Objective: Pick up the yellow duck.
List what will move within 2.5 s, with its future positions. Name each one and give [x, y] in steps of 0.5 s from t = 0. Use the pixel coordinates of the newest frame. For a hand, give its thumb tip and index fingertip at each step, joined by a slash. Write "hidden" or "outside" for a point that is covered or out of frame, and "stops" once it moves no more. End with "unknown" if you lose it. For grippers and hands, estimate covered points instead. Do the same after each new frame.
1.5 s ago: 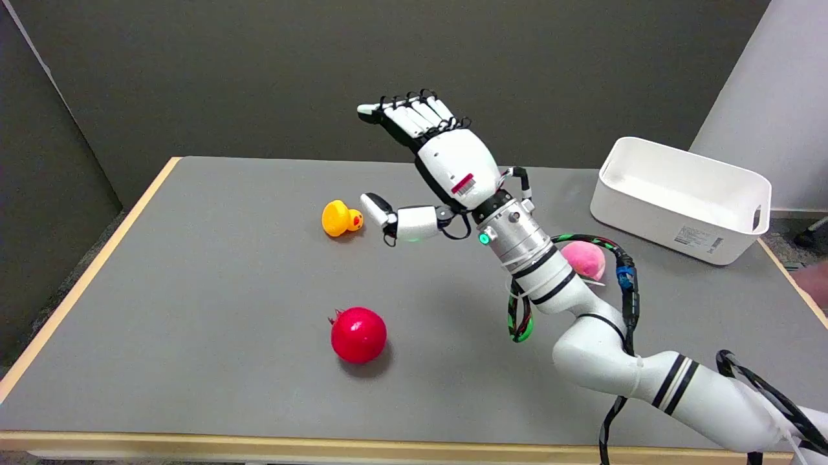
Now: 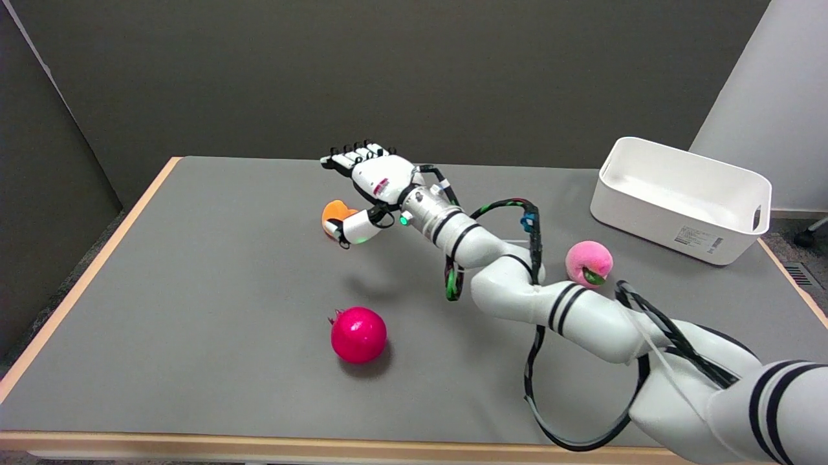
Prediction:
yellow rubber duck: [342, 218] [342, 218] [342, 219] [342, 221] [344, 229] [350, 235]
white robot hand: [325, 225]/[322, 161] [315, 233]/[314, 176] [317, 242]/[316, 192] [322, 247]/[322, 201] [322, 255]/[323, 219] [329, 256]/[337, 236]

